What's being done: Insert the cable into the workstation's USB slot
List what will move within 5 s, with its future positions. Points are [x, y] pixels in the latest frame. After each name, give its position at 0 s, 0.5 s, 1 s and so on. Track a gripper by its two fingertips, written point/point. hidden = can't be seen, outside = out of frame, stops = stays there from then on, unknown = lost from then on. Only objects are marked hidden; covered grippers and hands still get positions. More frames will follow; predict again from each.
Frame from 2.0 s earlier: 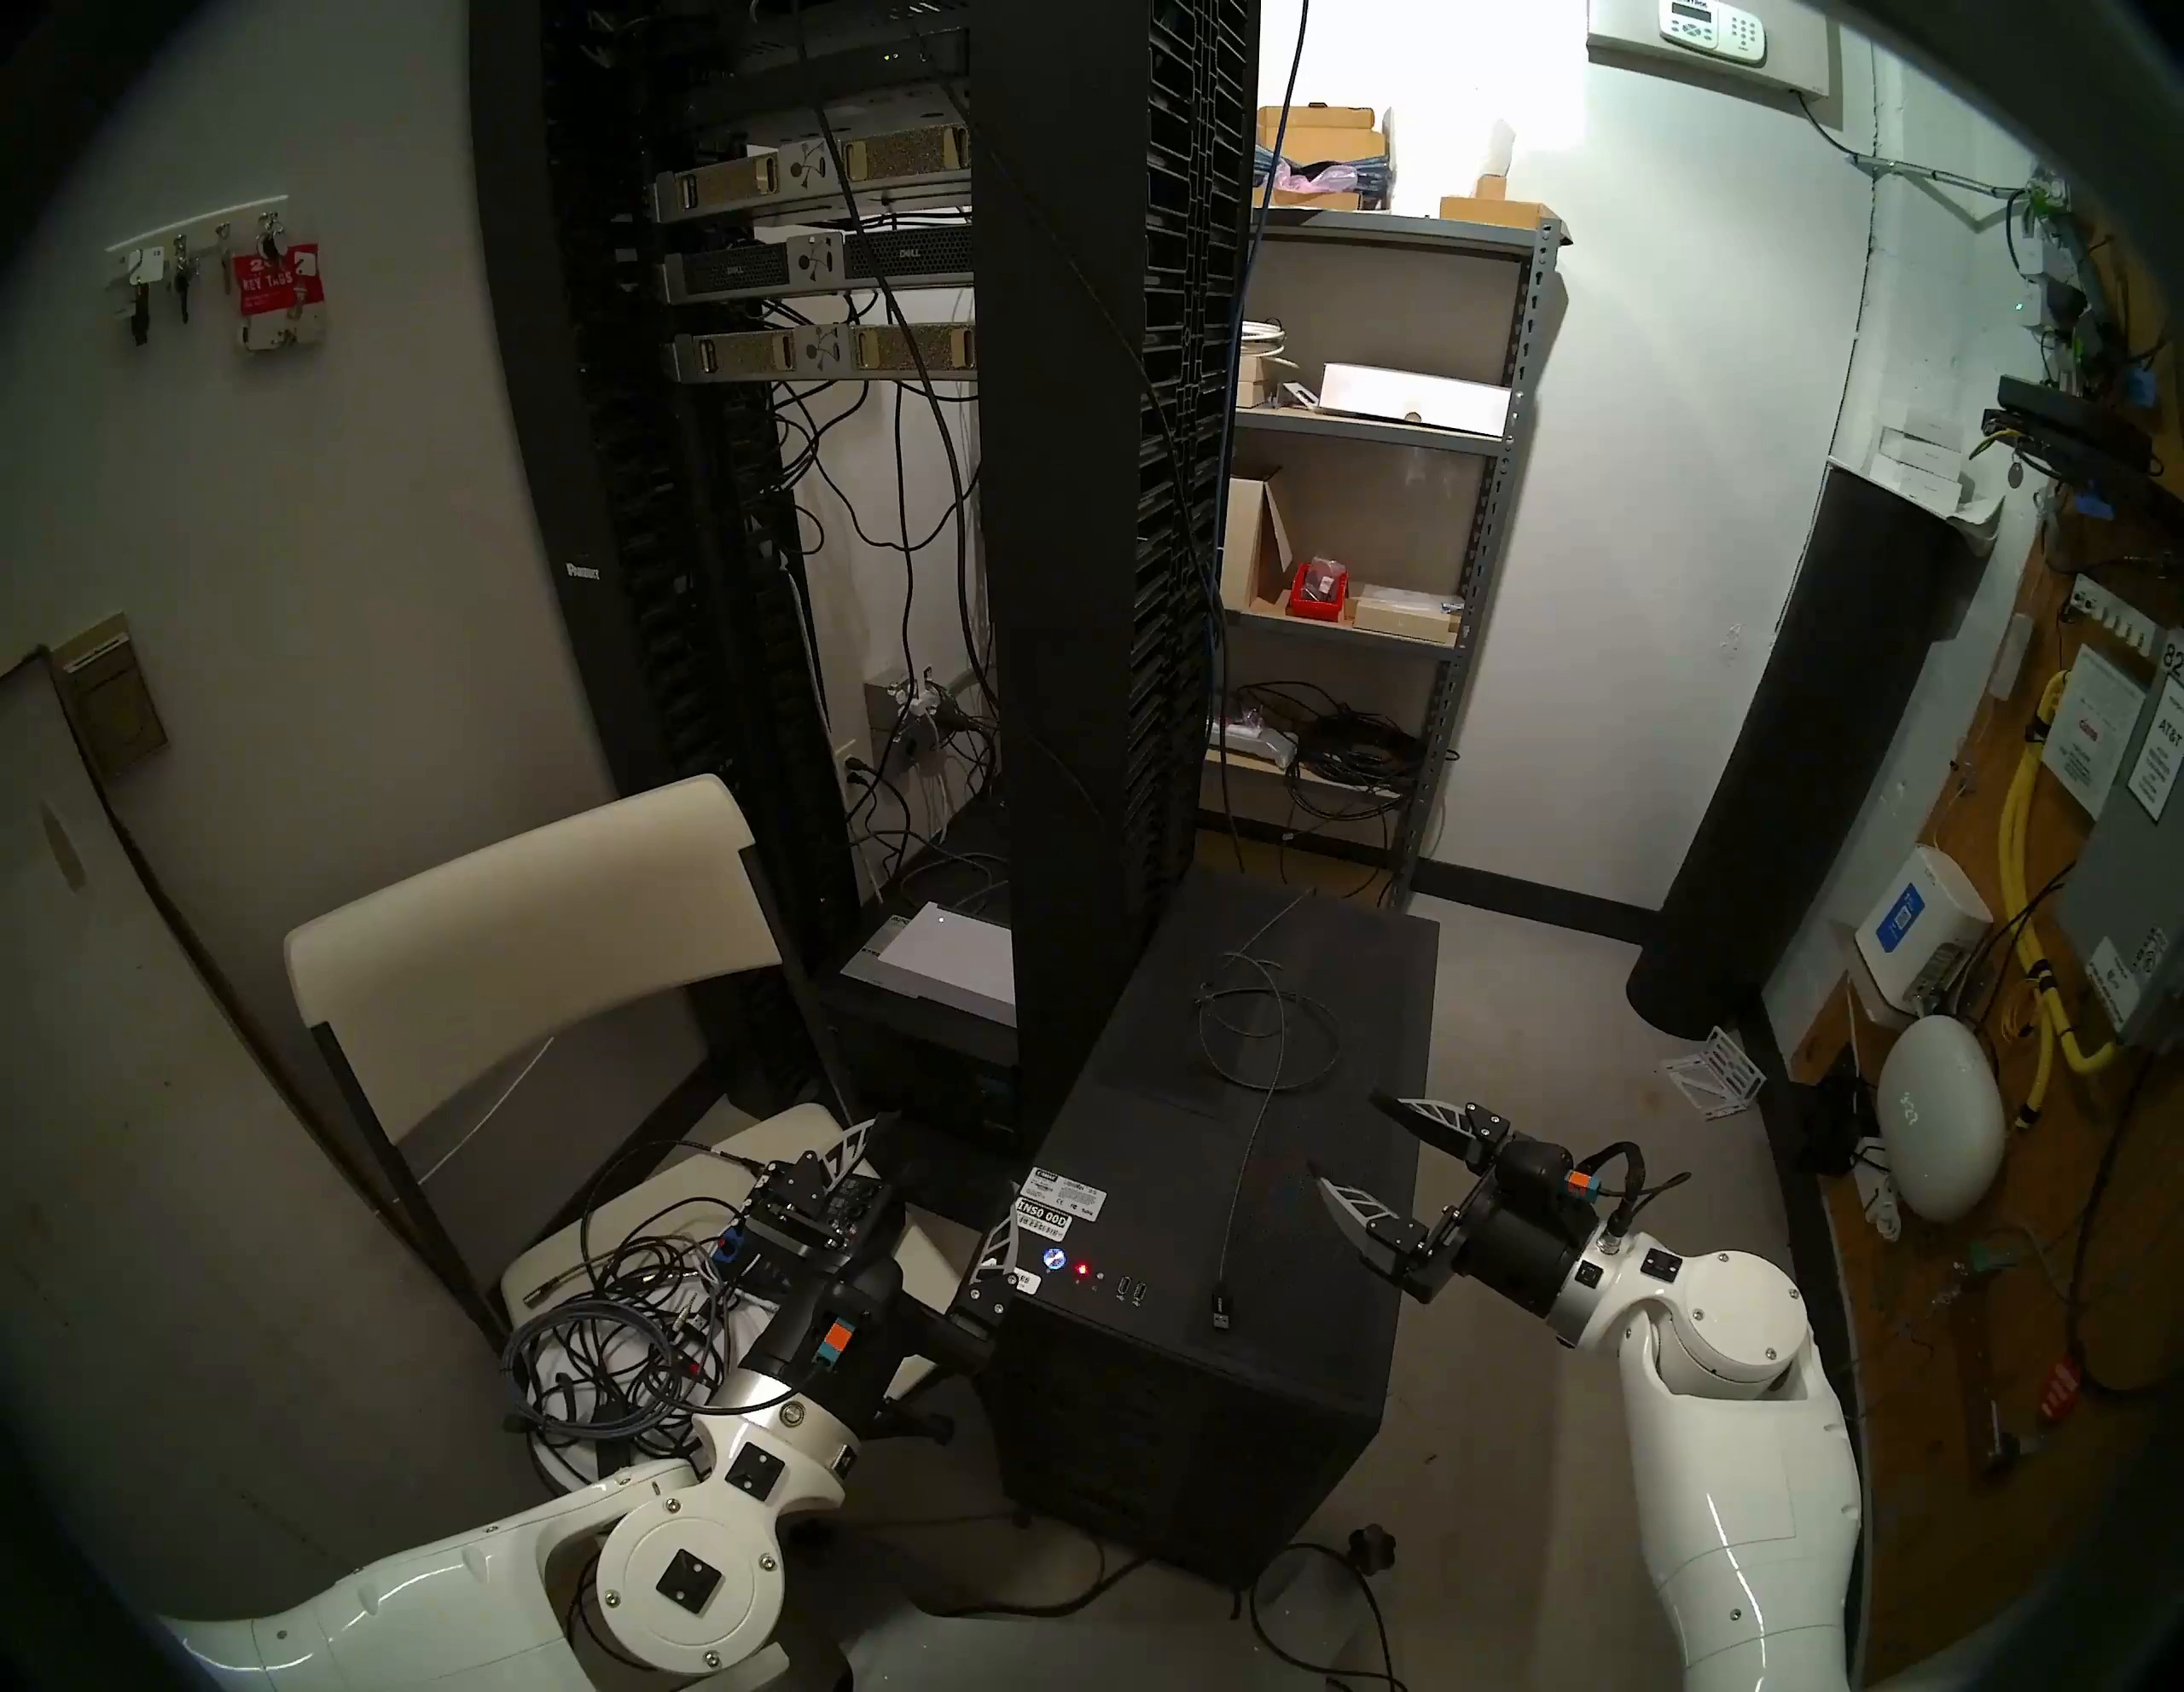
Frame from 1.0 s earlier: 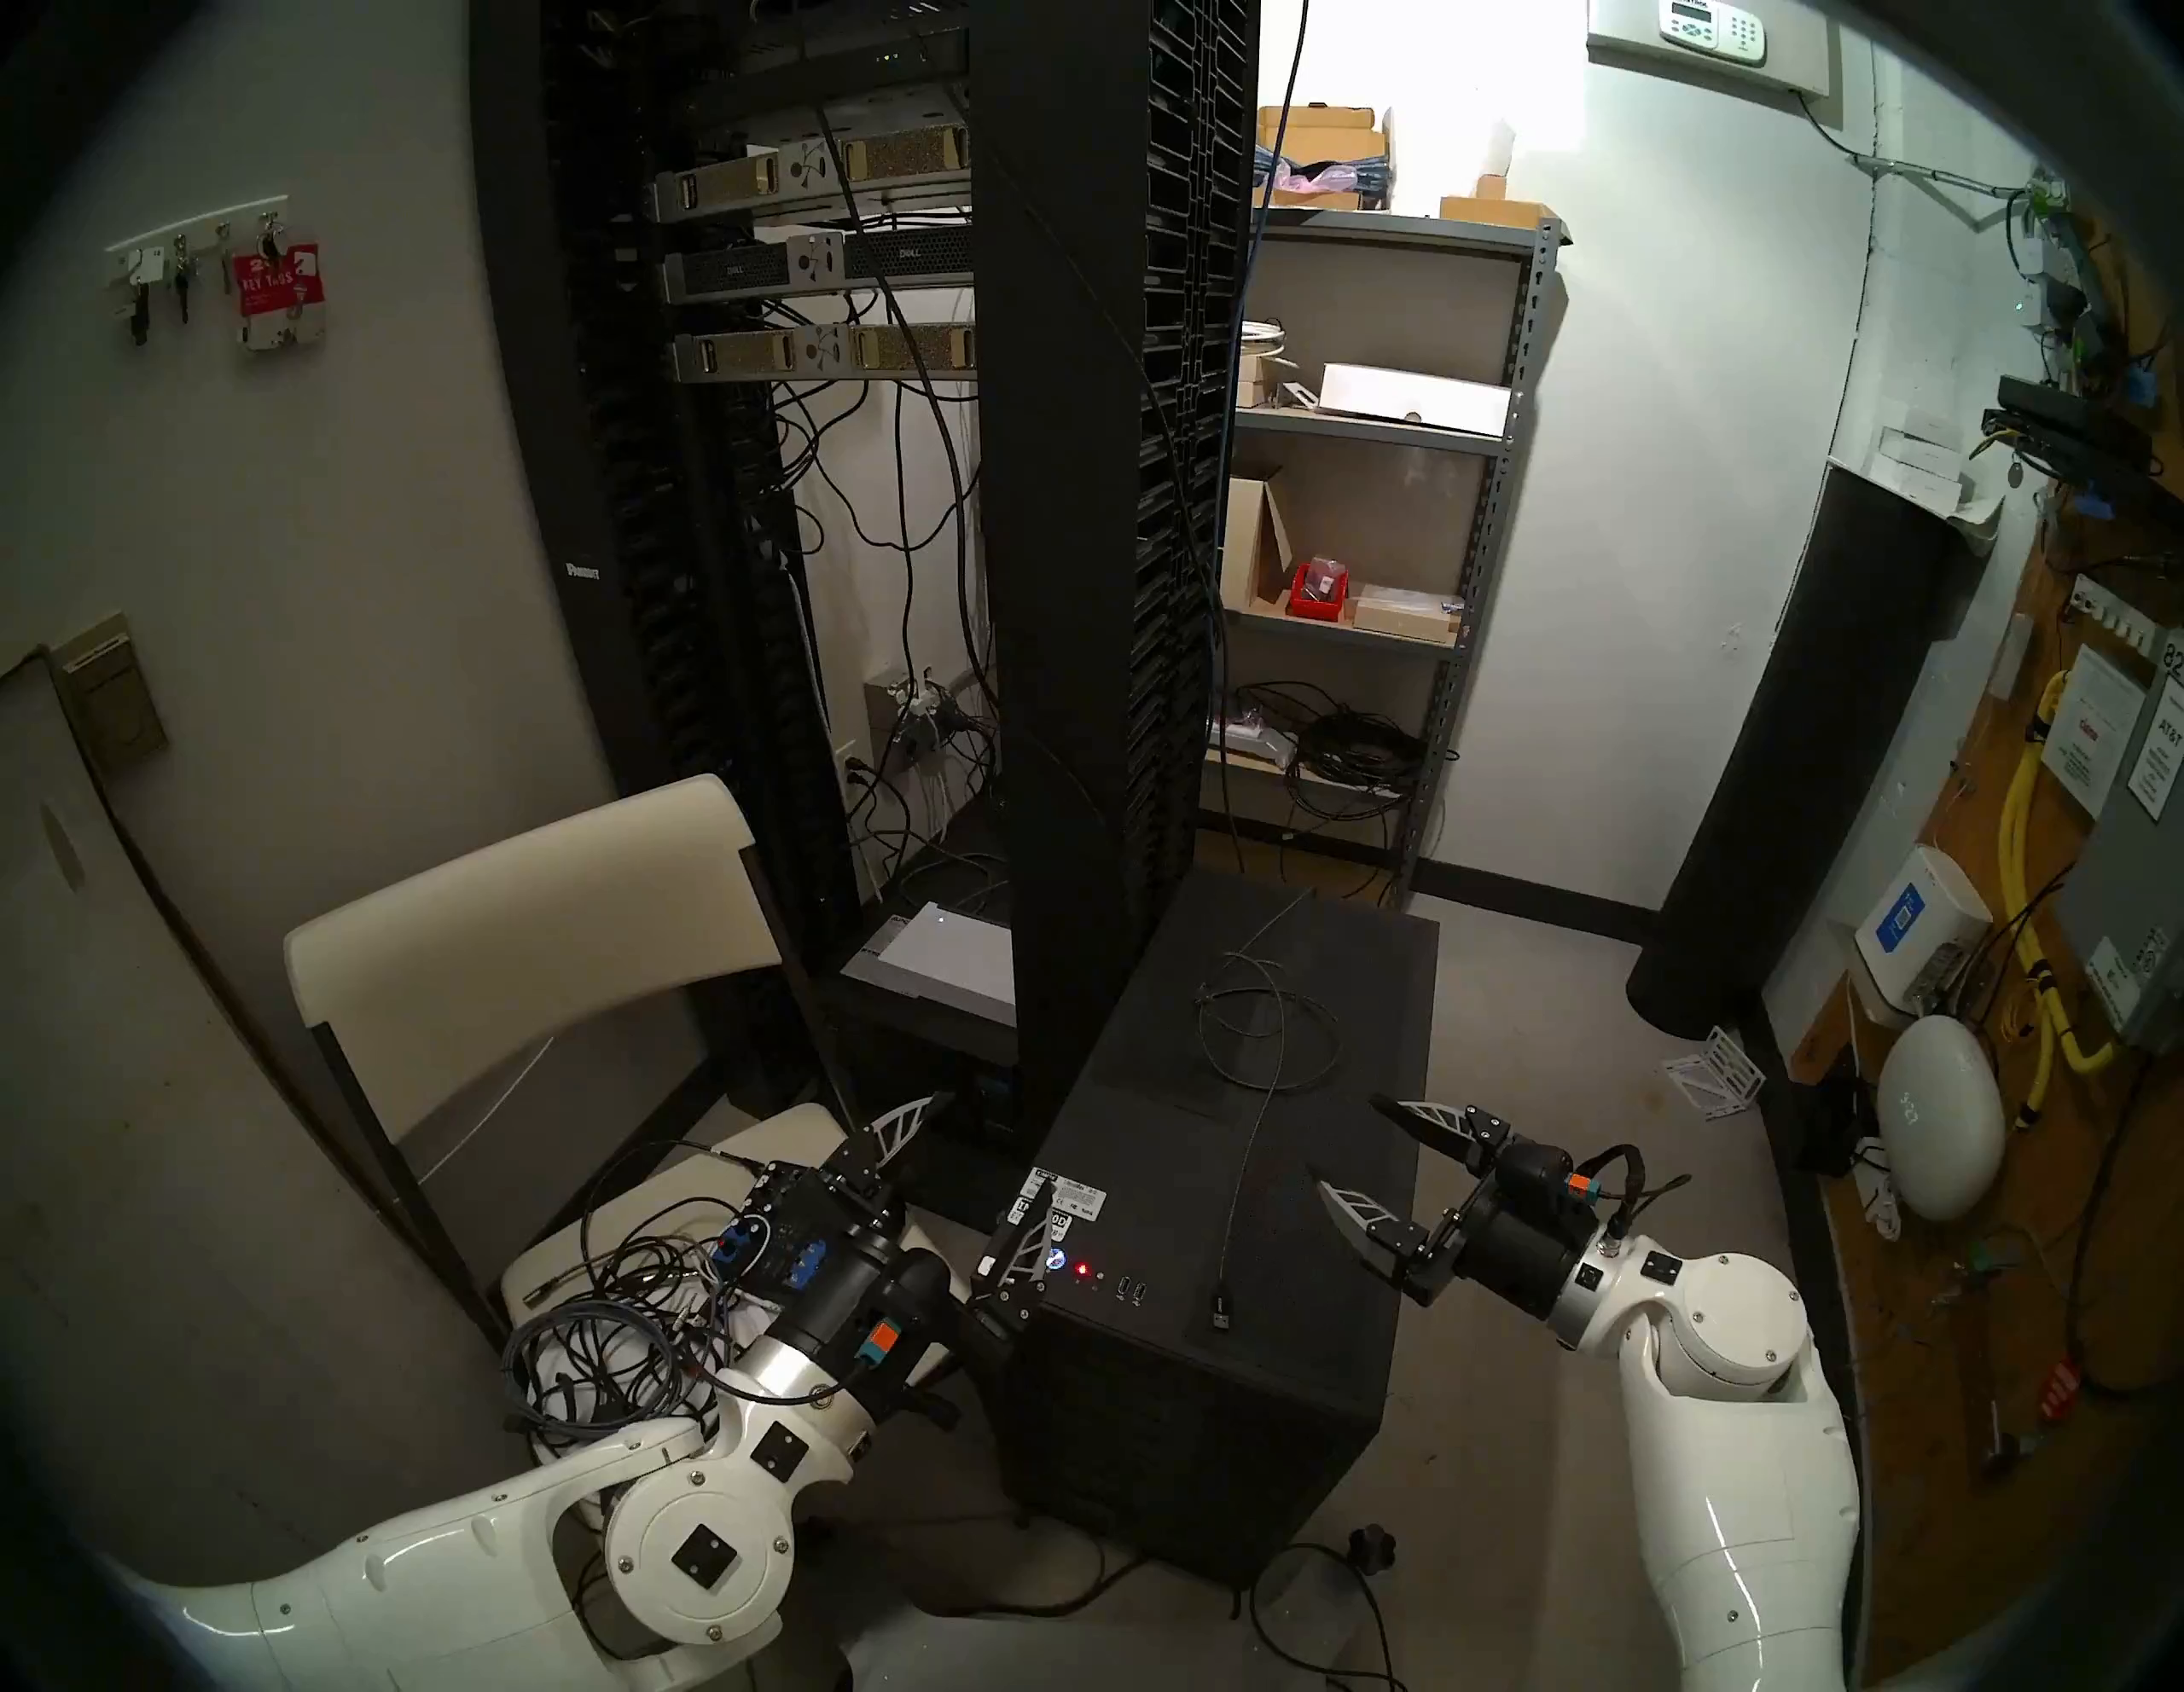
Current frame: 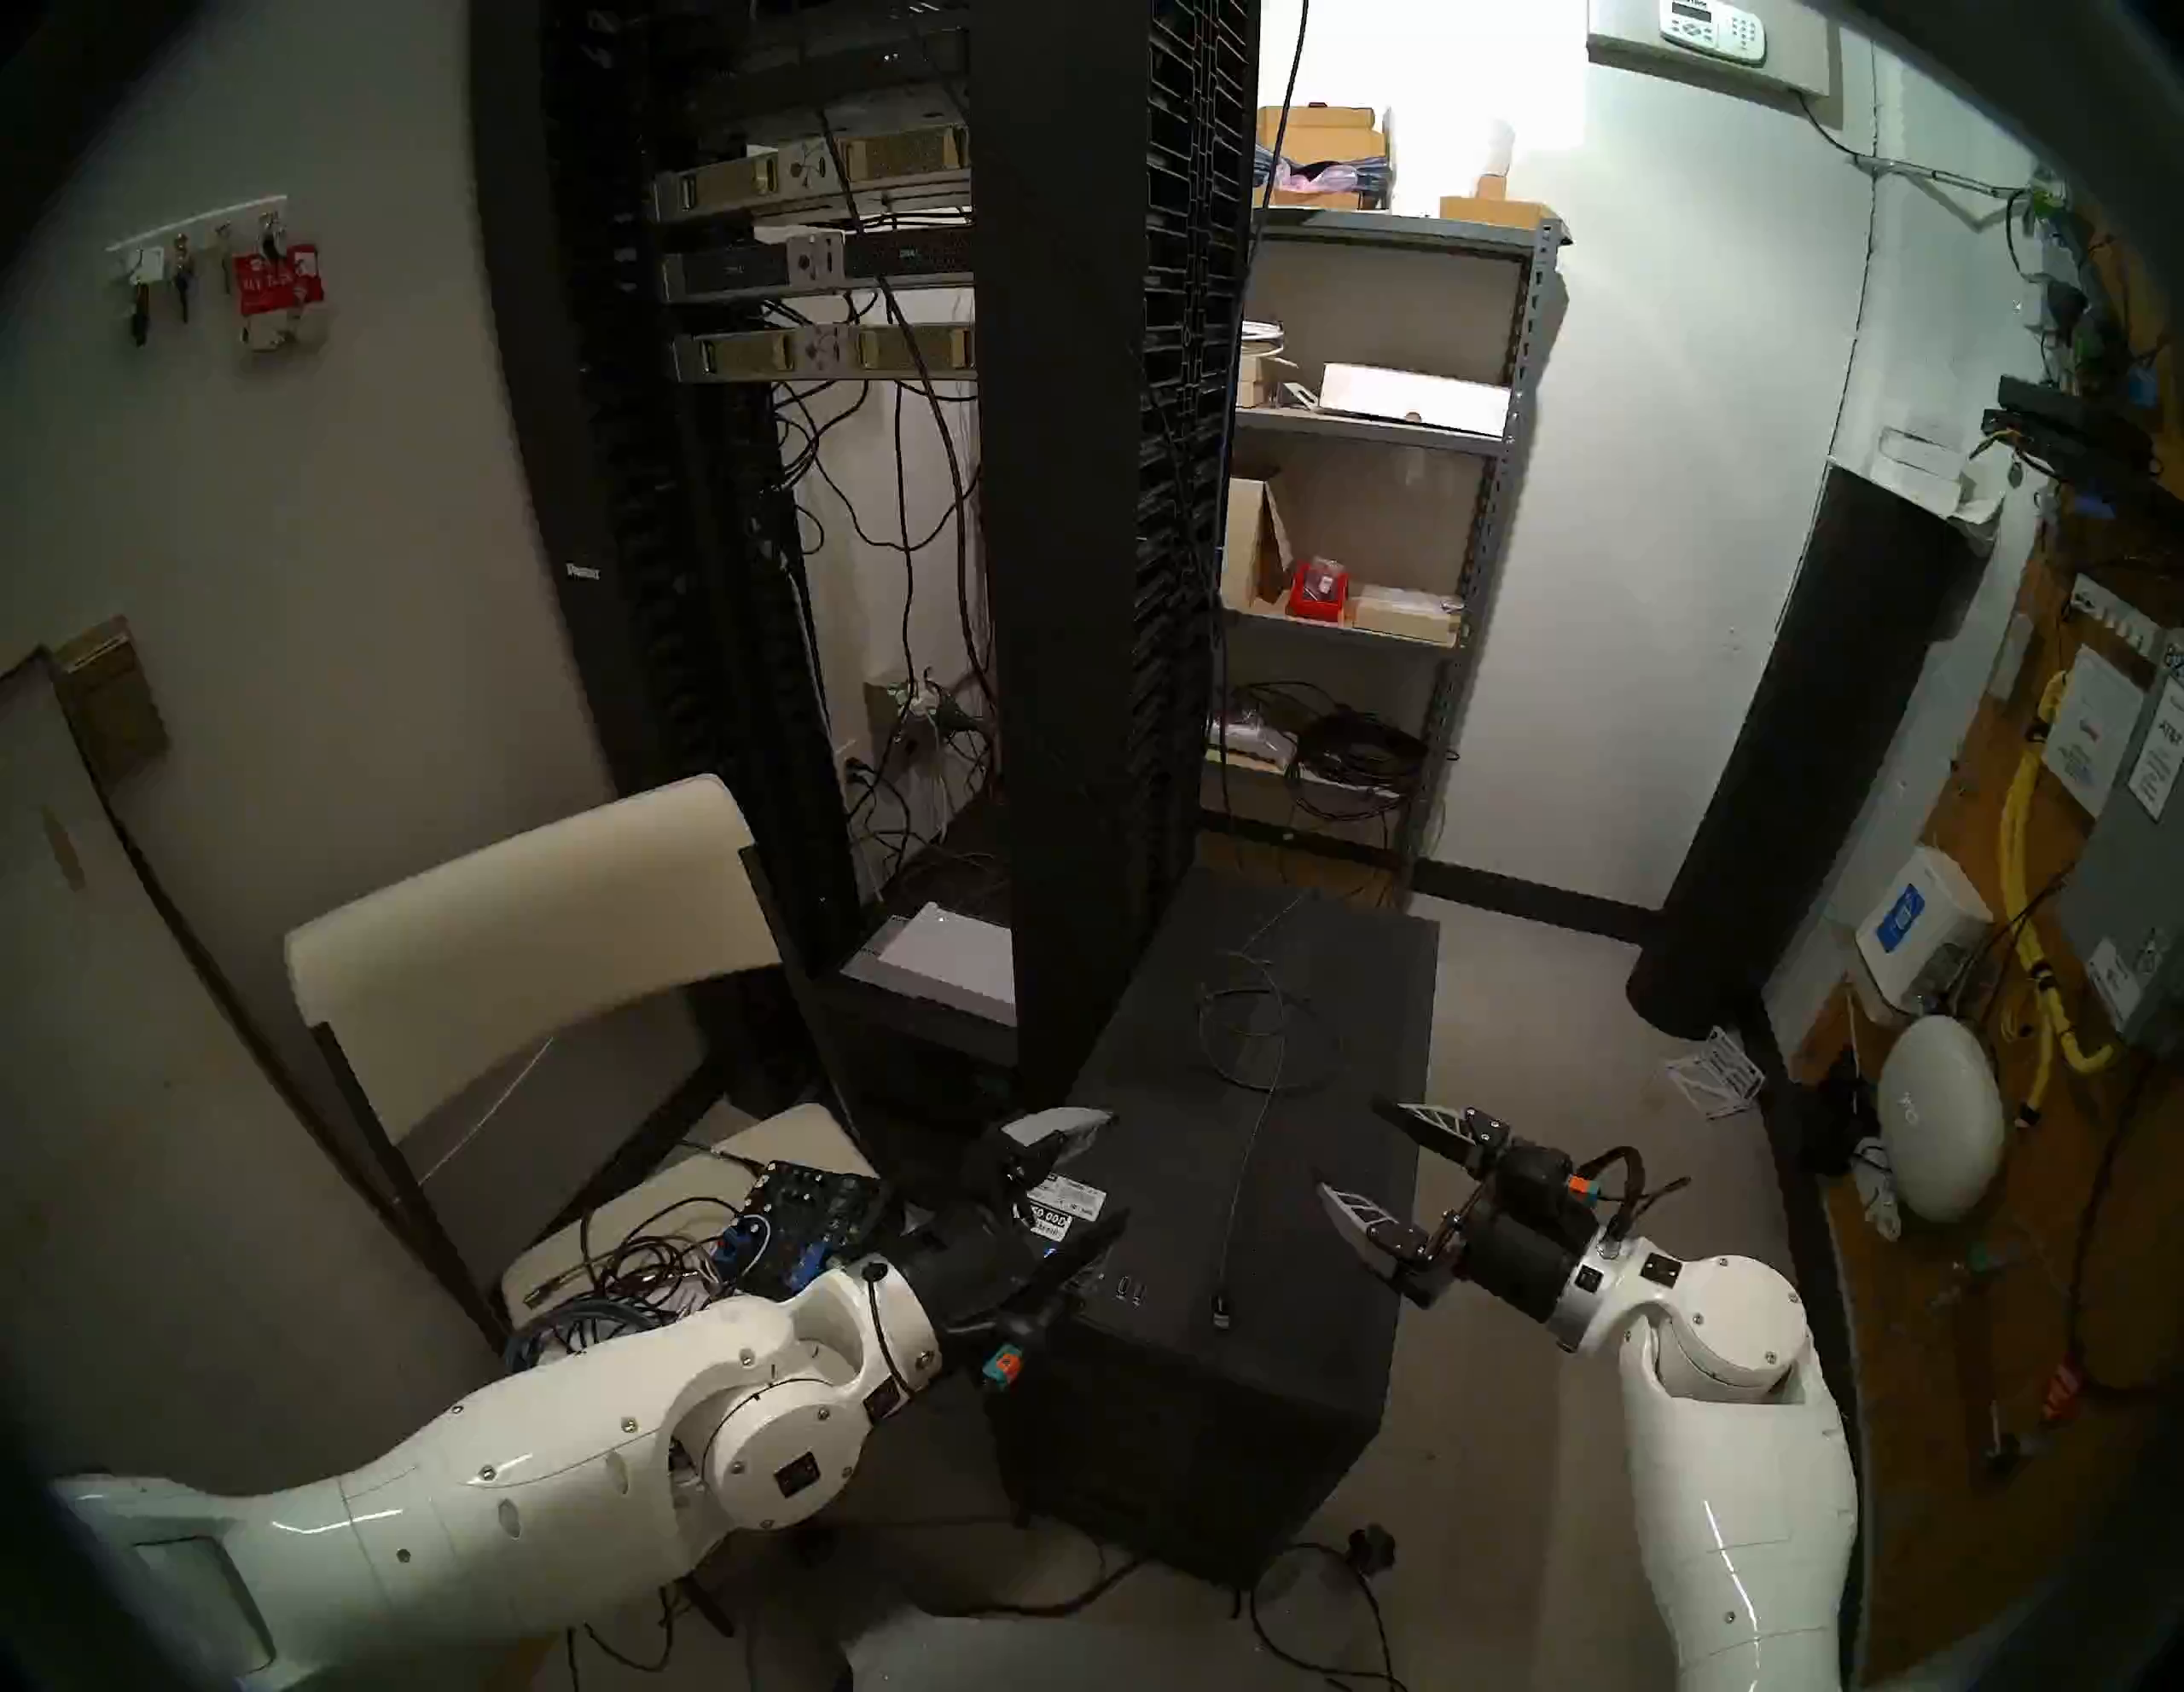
robot's left gripper: [1123, 1118]/[1129, 1210] [1198, 1165]/[1172, 1229] [1204, 1178]/[1171, 1216] [1226, 1198]/[1184, 1223] [1247, 1215]/[1206, 1233] [1277, 1221]/[1234, 1239] [1270, 1227]/[1243, 1239] [1282, 1225]/[1245, 1247] [1280, 1226]/[1236, 1253] [1270, 1208]/[1231, 1240] [1233, 1208]/[1197, 1243]
robot's right gripper: [1372, 1107]/[1313, 1170] [1372, 1108]/[1313, 1170] [1372, 1108]/[1313, 1170] [1372, 1108]/[1313, 1171] [1372, 1108]/[1313, 1171] [1372, 1108]/[1312, 1171] [1372, 1108]/[1313, 1171] [1372, 1108]/[1312, 1171] [1372, 1108]/[1312, 1171] [1370, 1124]/[1311, 1184] [1396, 1170]/[1337, 1222]

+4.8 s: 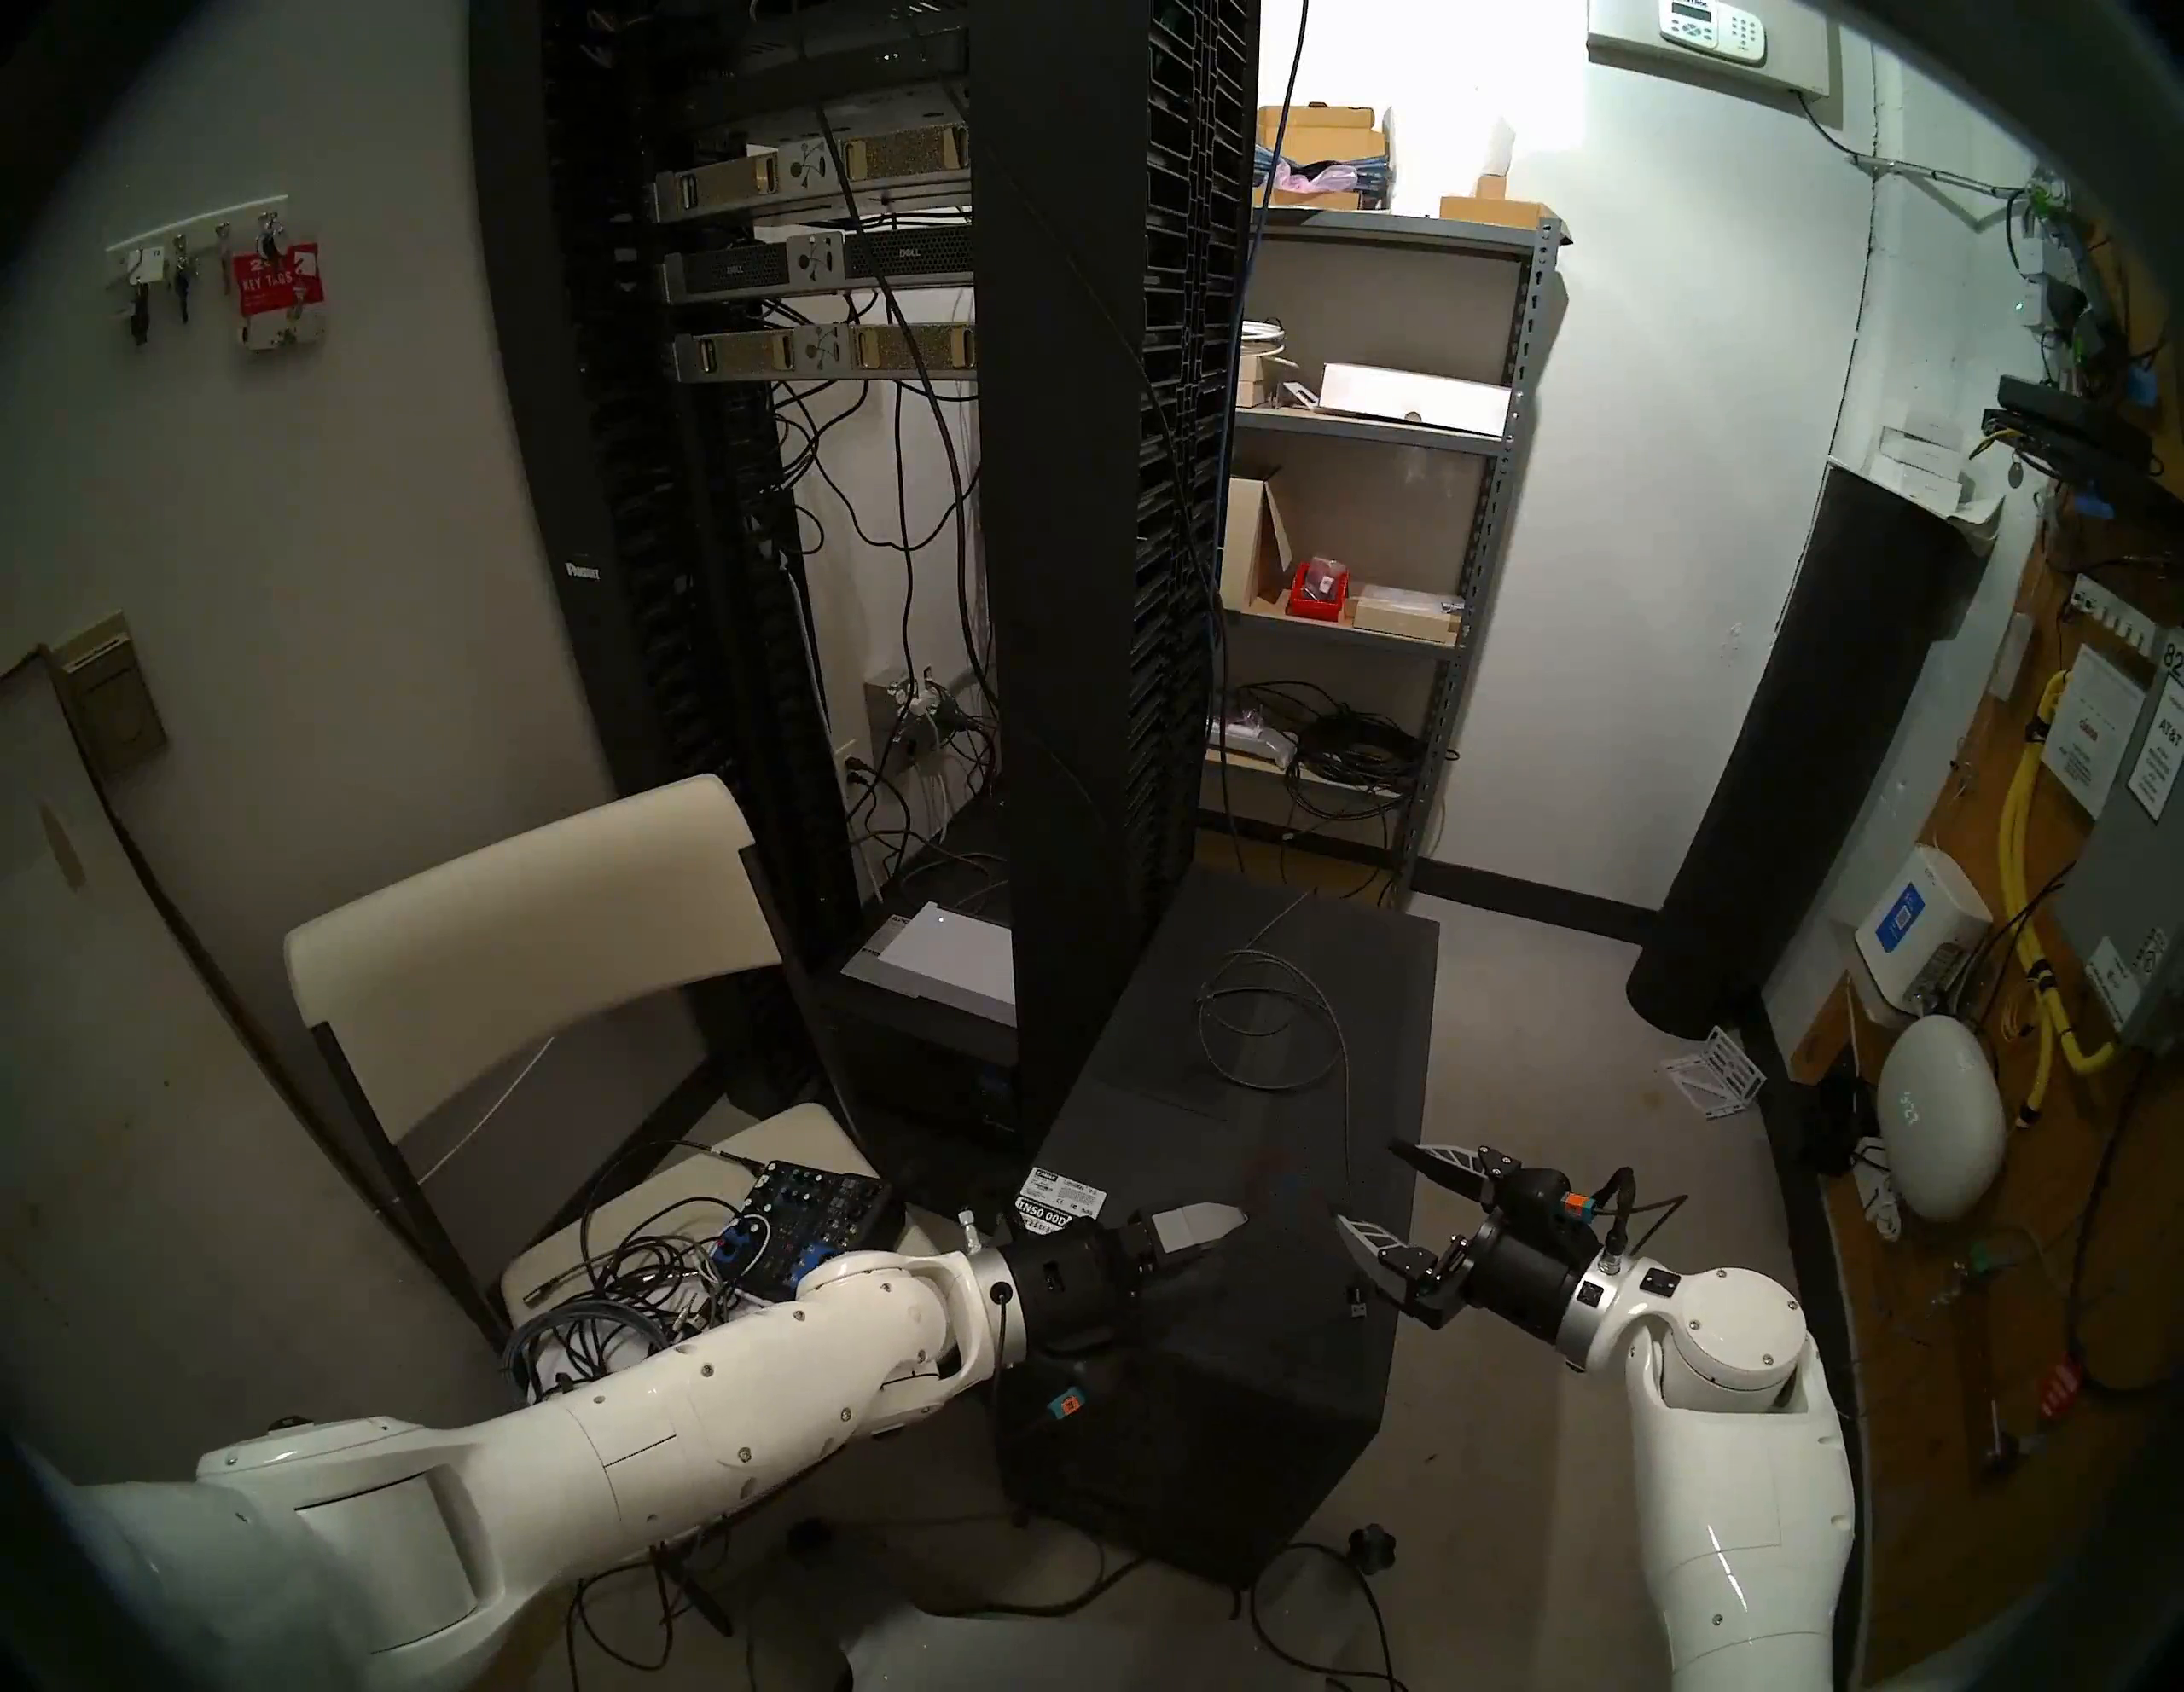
black USB cable: [1283, 1057] [1283, 1057] [1278, 1058] [1268, 1060] [1261, 1062] [1258, 1066] [1255, 1068] [1254, 1068] [1253, 1068] [1248, 1068] [1233, 1068]
robot's left gripper: [1240, 1212]/[1203, 1245] [1234, 1203]/[1198, 1238] [1239, 1198]/[1204, 1233] [1266, 1193]/[1227, 1225] [1282, 1190]/[1236, 1216] [1267, 1173]/[1221, 1199] [1263, 1179]/[1234, 1198] [1274, 1205]/[1255, 1218] [1256, 1218]/[1240, 1228] [1244, 1218]/[1242, 1219] [1214, 1203]/[1213, 1205]
robot's right gripper: [1393, 1152]/[1333, 1207] [1364, 1191]/[1310, 1243] [1341, 1191]/[1296, 1235] [1286, 1222]/[1284, 1224] [1248, 1229]/[1246, 1232] [1238, 1259]/[1236, 1261] [1229, 1256]/[1227, 1259] [1223, 1252]/[1222, 1254] [1222, 1250]/[1220, 1253] [1222, 1237]/[1207, 1264] [1294, 1197]/[1255, 1270]

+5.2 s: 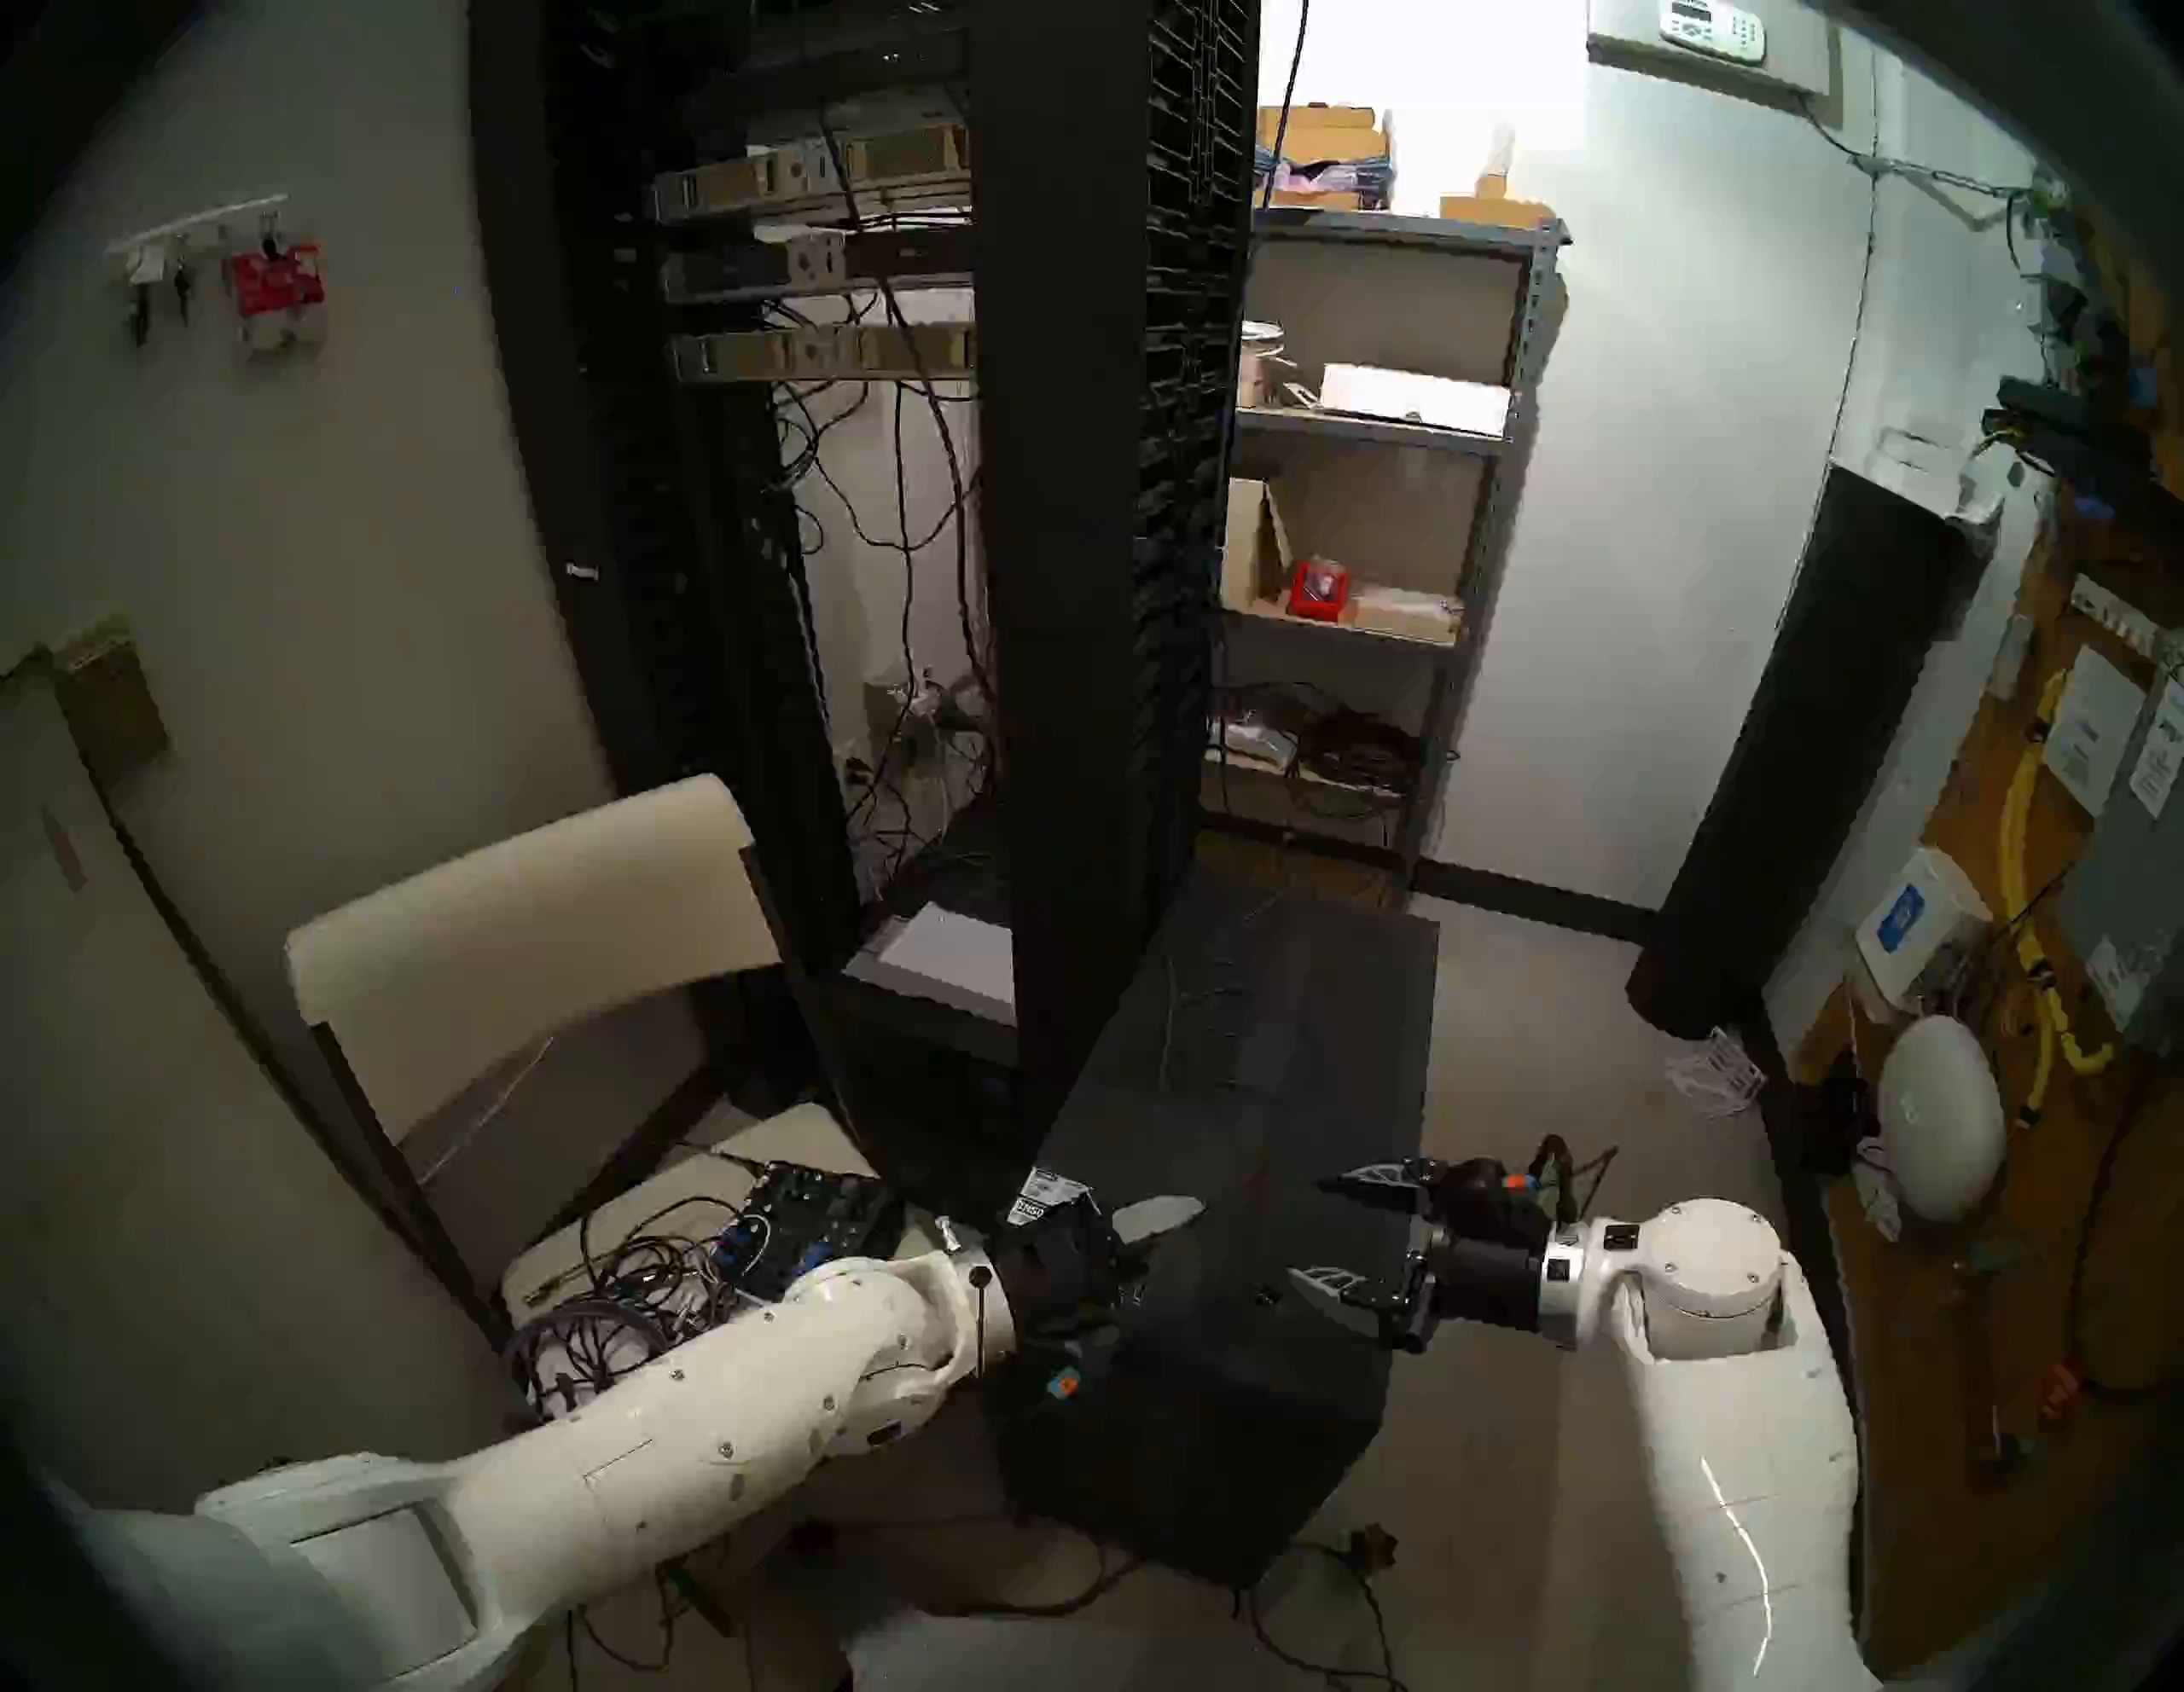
black USB cable: [1225, 1068] [1208, 1064] [1202, 1059] [1196, 1051] stops
robot's right gripper: [1322, 1181]/[1281, 1253] [1353, 1147]/[1307, 1217] [1254, 1193]/[1216, 1278] [1246, 1162]/[1205, 1248] [1220, 1183]/[1191, 1256] [1197, 1188]/[1178, 1233] [1194, 1181]/[1177, 1217] [1188, 1186]/[1183, 1197] stops

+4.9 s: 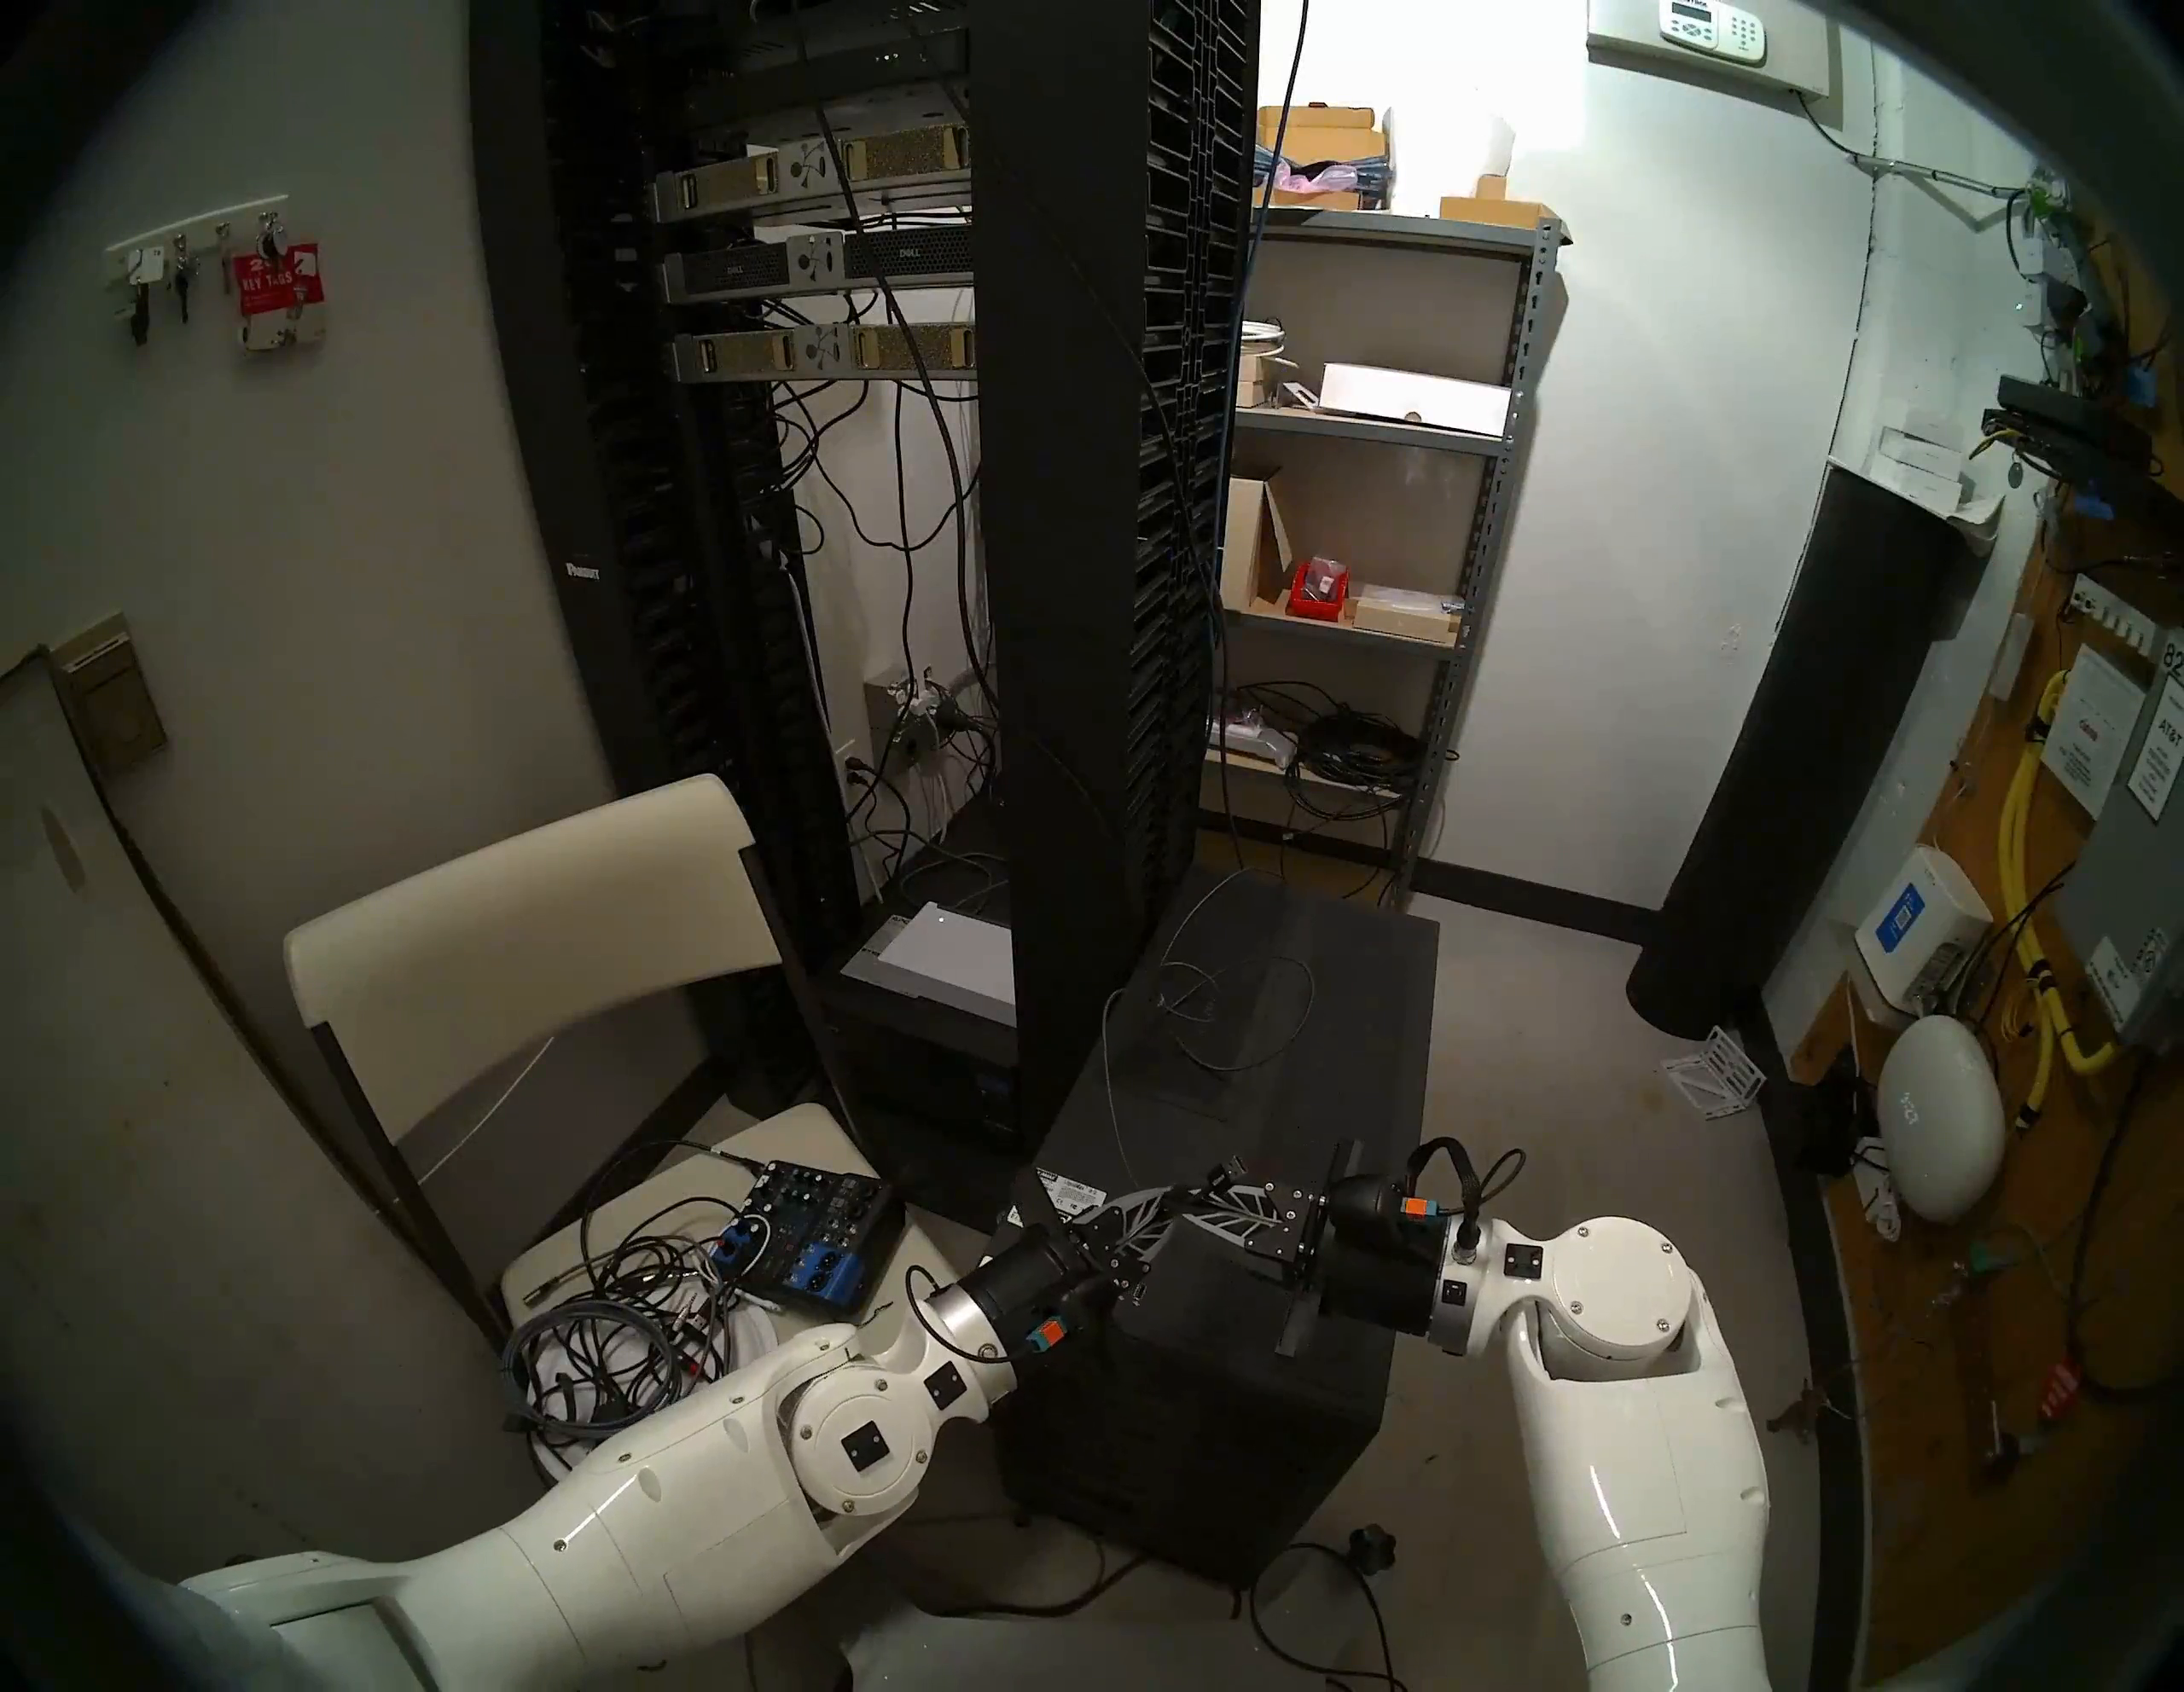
black USB cable: [1191, 1037] [1193, 1035] [1196, 1037] [1199, 1043] [1200, 1046] [1198, 1045] [1213, 1062] [1219, 1066] stops
robot's left gripper: [1179, 1187]/[1181, 1190] [1171, 1176]/[1173, 1179] [1153, 1143]/[1154, 1146] [1162, 1126]/[1162, 1129] [1160, 1158]/[1159, 1161] [1150, 1135]/[1149, 1137] [1188, 1175]/[1187, 1177] [1194, 1176]/[1193, 1177] [1187, 1178]/[1187, 1178] [1199, 1175]/[1199, 1176] [1204, 1182]/[1205, 1183]
robot's right gripper: [1176, 1198]/[1174, 1201] [1191, 1193]/[1187, 1202] [1214, 1233]/[1209, 1252] [1244, 1252]/[1239, 1285] [1240, 1245]/[1238, 1278] [1270, 1244]/[1269, 1275] [1257, 1215]/[1259, 1246] [1200, 1224]/[1208, 1279] [1181, 1246]/[1196, 1299] [1188, 1257]/[1204, 1303] [1186, 1232]/[1204, 1277]

